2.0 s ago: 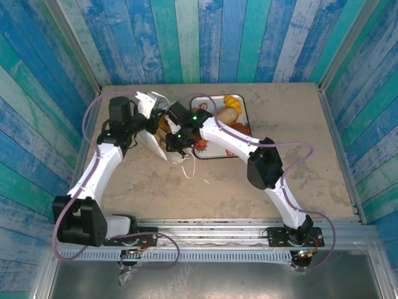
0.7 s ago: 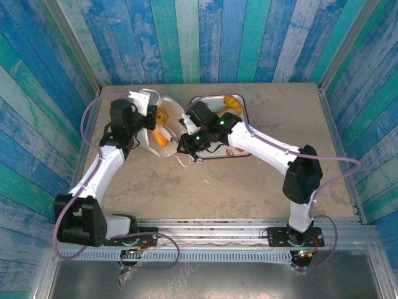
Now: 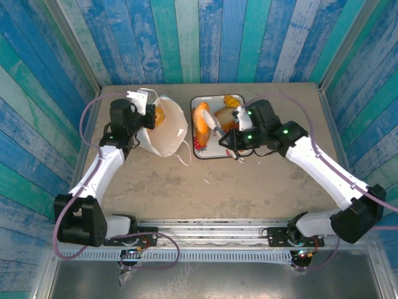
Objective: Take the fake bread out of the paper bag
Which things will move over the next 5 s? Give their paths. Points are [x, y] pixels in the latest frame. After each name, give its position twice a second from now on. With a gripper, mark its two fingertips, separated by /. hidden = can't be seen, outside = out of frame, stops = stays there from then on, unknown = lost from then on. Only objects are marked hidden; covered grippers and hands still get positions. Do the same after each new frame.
metal tongs with white tips: [222, 136] [233, 145] [229, 150] [229, 149] [237, 146] [223, 145] [185, 142] [181, 135] [178, 134] [176, 132] [174, 132]
small oval orange bread: [200, 118] [218, 132] [214, 140] [215, 141] [218, 138] stops
small striped croissant: [158, 115] [159, 116] [159, 116] [159, 116] [160, 116] [161, 116] [163, 116] [169, 118] stops
round segmented orange bun: [154, 120] [155, 120] [155, 120] [155, 120] [155, 120] [156, 120] [157, 121] [162, 122] stops
robot's left gripper: [154, 106]/[154, 106] [156, 107]/[156, 107] [157, 107]/[157, 107] [157, 107]/[157, 107] [157, 107]/[157, 107] [158, 108]/[159, 108] [159, 108]/[159, 108] [164, 109]/[164, 109] stops
robot's right gripper: [220, 143]/[225, 143] [231, 151]/[236, 152] [227, 157]/[232, 157] [226, 157]/[234, 158] [233, 151]/[243, 153] [230, 147]/[238, 149] [186, 149]/[193, 147] [174, 144]/[183, 141] [172, 143]/[181, 141] [170, 139]/[178, 136] [167, 138]/[176, 135]

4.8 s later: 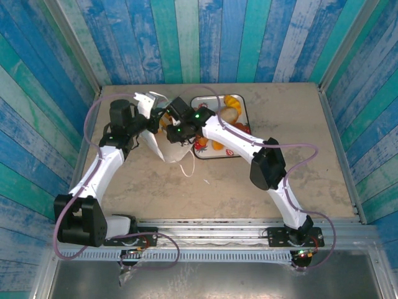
metal tongs with white tips: [175, 131] [173, 132] [173, 133] [175, 133] [180, 131] [186, 129] [197, 126] [211, 122] [226, 118] [229, 113] [226, 110]
small striped croissant: [167, 120] [166, 119] [166, 119] [168, 117] [168, 115] [166, 113] [174, 108] [188, 100] [206, 97] [210, 97] [205, 99]
round segmented orange bun: [162, 123] [160, 123] [160, 123] [160, 123] [158, 121] [157, 119] stops
robot's left gripper: [166, 110]/[166, 110] [164, 110]/[164, 110] [164, 110]/[164, 110] [162, 108]/[162, 108] [156, 105]/[156, 105] [155, 104]/[155, 104] [155, 105]/[155, 105] [152, 103]/[152, 103] [153, 103]/[153, 103] [155, 104]/[155, 104] [156, 105]/[156, 105]
robot's right gripper: [168, 138]/[177, 136] [167, 138]/[174, 136] [168, 139]/[172, 138] [172, 140]/[176, 138] [175, 138]/[180, 137] [183, 136]/[188, 135] [193, 133]/[198, 132] [207, 132]/[211, 131] [224, 125]/[228, 126] [226, 123]/[230, 124] [218, 112]/[222, 114]

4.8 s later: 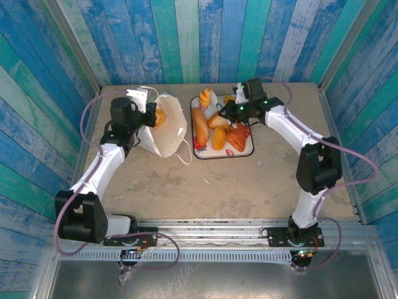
metal tongs with white tips: [226, 110] [226, 110] [226, 110] [228, 111] [227, 112] [208, 123] [183, 135] [179, 133] [176, 132] stops
small striped croissant: [205, 98] [206, 101] [207, 104] [212, 106] stops
round segmented orange bun: [156, 117] [156, 117] [156, 116] [156, 116] [156, 116] [157, 116] [158, 116] [159, 116] [161, 116] [164, 118] [167, 119]
robot's left gripper: [156, 104]/[156, 104] [157, 105]/[157, 105] [157, 105]/[157, 105] [157, 105]/[157, 105] [157, 105]/[157, 105] [157, 104]/[157, 104] [157, 103]/[157, 103] [158, 103]/[158, 103] [161, 104]/[161, 104] [165, 105]/[165, 105] [167, 109]/[168, 109]
robot's right gripper: [220, 114]/[223, 116] [218, 115]/[222, 117] [221, 117]/[225, 118] [223, 115]/[230, 117] [226, 115]/[233, 117] [206, 130]/[213, 129] [183, 142]/[191, 141] [173, 138]/[181, 137] [169, 137]/[178, 136] stops

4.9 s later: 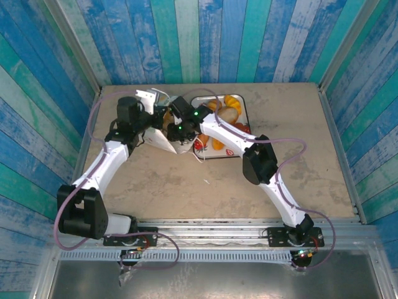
metal tongs with white tips: [173, 131] [174, 131] [175, 131] [179, 133] [180, 136] [181, 139] [182, 141] [183, 142] [181, 139] [179, 137] [180, 135]
round segmented orange bun: [167, 119] [168, 118] [168, 117] [168, 117] [166, 118] hidden hidden [166, 130] stops
robot's right gripper: [169, 138]/[178, 137] [169, 135]/[175, 135] [171, 136]/[176, 136] [178, 139]/[183, 138] [177, 142]/[182, 141] [178, 146]/[182, 146] [184, 148]/[191, 149] [181, 146]/[191, 147] [178, 141]/[188, 142] [178, 141]/[187, 141] [179, 142]/[185, 142]

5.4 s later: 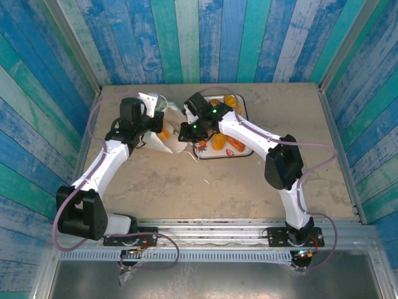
white paper bag: [165, 127] [164, 127] [162, 126] [160, 125] [161, 125] [161, 125] [161, 125] [161, 125] [162, 121] [161, 112] [162, 114]
metal tongs with white tips: [181, 135] [187, 136] [202, 135] [227, 135] [239, 138] [235, 138] [234, 137] [239, 133] [251, 130] [265, 132] [270, 133]
round segmented orange bun: [164, 130] [167, 130] [179, 127] [203, 123] [217, 124] [214, 126] stops
robot's left gripper: [163, 114]/[163, 114] [162, 113]/[162, 113] [156, 111]/[156, 111] [154, 108]/[154, 108] [154, 108]/[154, 108] [154, 108]/[154, 108] [155, 109]/[155, 109] [155, 108]/[155, 108] [152, 105]/[152, 105] [141, 94]/[141, 94] [139, 98]/[139, 98]
robot's right gripper: [179, 140]/[185, 140] [185, 141]/[191, 141] [195, 141]/[201, 140] [229, 140]/[235, 141] [235, 142]/[240, 143] [230, 143]/[235, 144] [229, 141]/[236, 143] [232, 140]/[240, 142] [245, 132]/[253, 134] [260, 136]/[268, 139] [264, 137]/[271, 140]

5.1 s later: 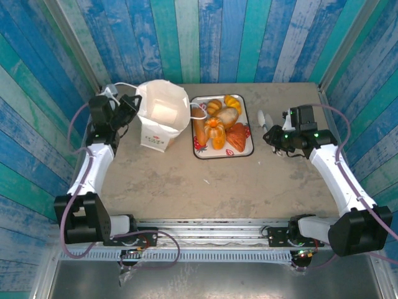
metal tongs with white tips: [270, 133] [271, 133] [277, 138] [278, 146] [275, 146] [271, 144] stops
robot's left gripper: [140, 97]/[140, 97] [143, 98]/[144, 97] [141, 101]/[144, 86] [134, 99]/[140, 84] [120, 102]/[130, 88] [99, 127]/[113, 112] [103, 149]/[116, 133] [101, 151]/[114, 135] [103, 159]/[119, 145] [105, 149]/[125, 141] [120, 139]/[139, 136]
robot's right gripper: [264, 137]/[272, 140] [265, 138]/[273, 141] [271, 143]/[278, 146] [273, 152]/[281, 154] [269, 152]/[278, 154] [265, 149]/[275, 150] [264, 151]/[277, 152] [267, 145]/[288, 147] [292, 137]/[317, 143] [294, 138]/[318, 144] [287, 135]/[311, 139]

